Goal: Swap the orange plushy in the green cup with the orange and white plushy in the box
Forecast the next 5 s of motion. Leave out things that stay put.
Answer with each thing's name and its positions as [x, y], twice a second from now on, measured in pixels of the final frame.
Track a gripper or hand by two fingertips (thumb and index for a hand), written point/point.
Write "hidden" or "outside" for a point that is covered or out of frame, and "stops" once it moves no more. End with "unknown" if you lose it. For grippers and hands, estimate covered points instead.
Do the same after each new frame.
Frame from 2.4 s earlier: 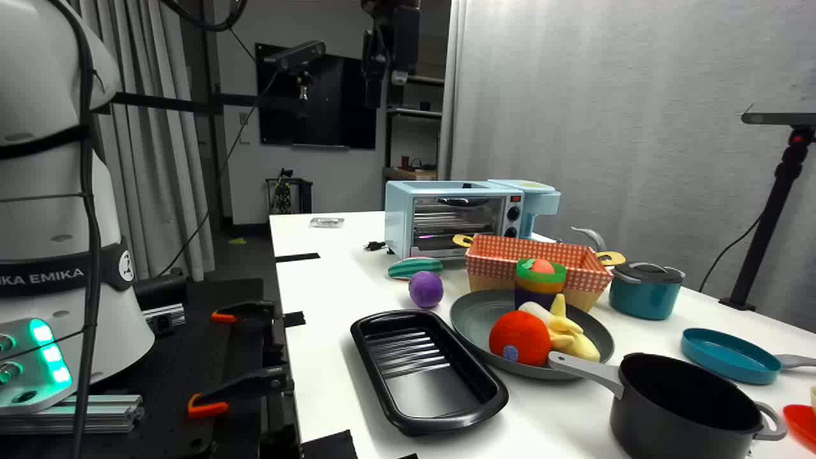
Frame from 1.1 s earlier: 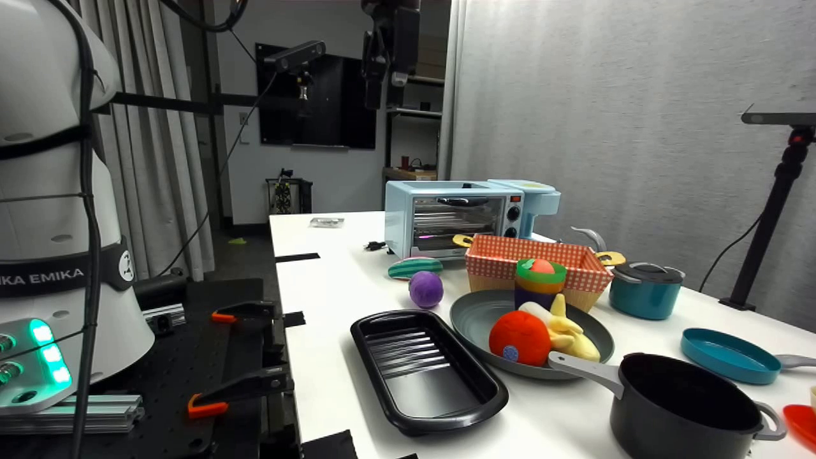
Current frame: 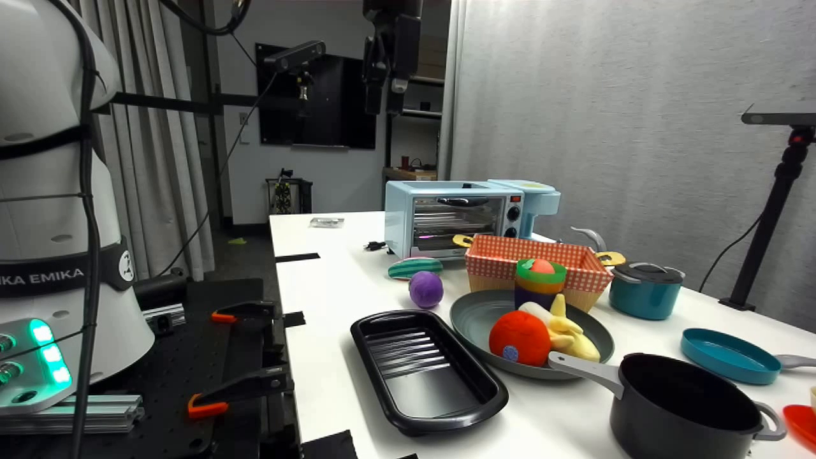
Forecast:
human hand: outside outside outside [102, 140]/[120, 142] [124, 156]/[149, 156] [137, 176]/[164, 174] [144, 192]/[170, 191] [149, 206]/[175, 204] [140, 201]/[167, 200] [98, 150]/[112, 152] [108, 170]/[129, 170]
gripper: [394, 114]/[374, 114] [417, 148]/[397, 143] [456, 183]/[437, 174] [488, 190]/[467, 182] [517, 196]/[493, 190] [538, 211]/[512, 204] [546, 221]/[521, 213] [548, 224]/[525, 217] [545, 223]/[521, 217] [545, 222]/[521, 216] [544, 231]/[520, 223]

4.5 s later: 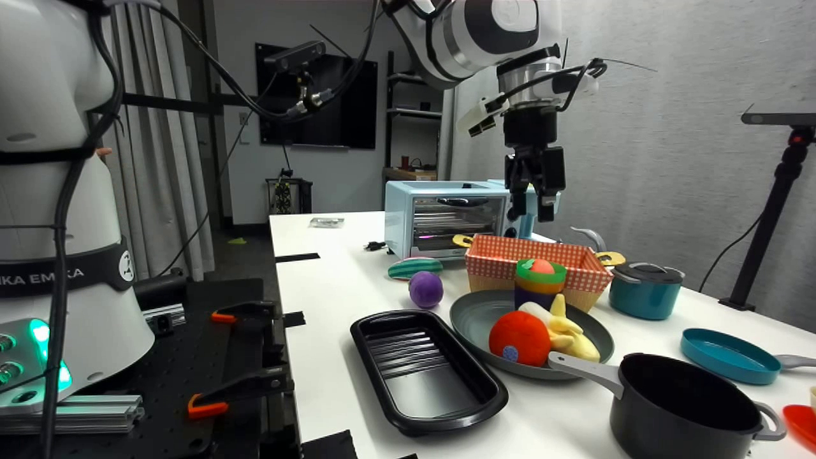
reddish-orange plushy: [542, 270] [542, 270] [542, 270] [542, 270] [542, 270] [546, 271] [563, 256] [553, 225] [519, 242] hidden hidden
human hand: [97, 149]/[111, 150] [108, 168]/[128, 168] [122, 179]/[145, 177] [122, 187]/[144, 187] [117, 194]/[136, 194] [102, 160]/[115, 164] [106, 133]/[119, 137] [113, 129]/[128, 130] [119, 135]/[138, 132] outside outside
gripper: [545, 222]/[521, 216] [544, 229]/[520, 222] [551, 248]/[526, 239] [553, 262]/[534, 253] [551, 272]/[542, 267] [549, 272]/[548, 271] [571, 252]/[570, 251] [563, 214]/[562, 214] [530, 203]/[529, 202] [522, 203]/[509, 200] [526, 207]/[504, 202]

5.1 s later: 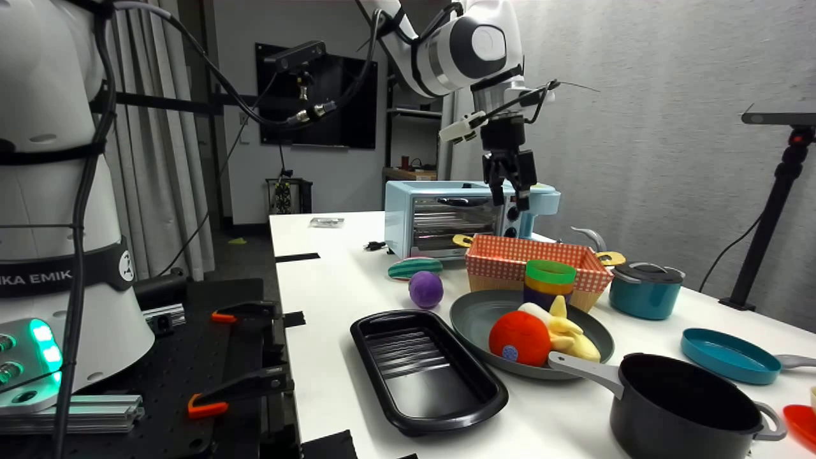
human hand: outside outside [114, 147]/[130, 145] [138, 160]/[160, 157] [168, 177]/[192, 175] [185, 192]/[209, 190] [193, 203]/[215, 200] [187, 212]/[208, 209] [184, 216]/[207, 214] [167, 202]/[188, 201] [148, 185]/[167, 186]
gripper: [523, 210]/[500, 204] [500, 217]/[479, 211] [488, 223]/[468, 216] [511, 214]/[488, 209] [531, 224]/[507, 218] [547, 237]/[522, 231] [562, 252]/[537, 246] [581, 274]/[553, 266] [576, 280]/[548, 272] [574, 286]/[547, 277] [567, 297]/[555, 292]

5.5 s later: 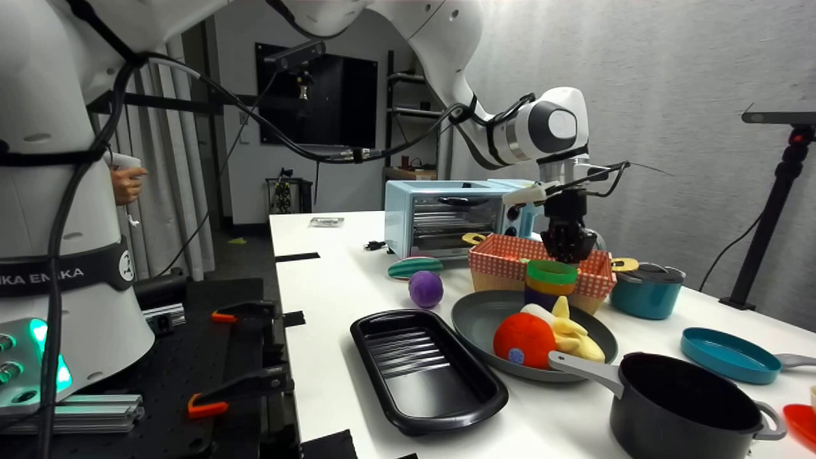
orange and white plushy: hidden hidden [564, 236] [540, 233] [525, 238] [532, 241] [541, 244] [549, 258] [554, 272] stops
human hand: [130, 170]/[148, 172] outside outside outside outside [107, 164]/[123, 167] [118, 170]/[138, 171] [119, 169]/[141, 169] [114, 164]/[134, 163] outside outside
gripper: [570, 281]/[565, 280] [567, 250]/[562, 249] [564, 237]/[559, 236] [538, 234]/[532, 233] [524, 239]/[519, 238] [532, 242]/[526, 241] [542, 244]/[537, 243] [551, 252]/[538, 249] [563, 247]/[533, 242] [562, 233]/[532, 230] [518, 206]/[494, 203]

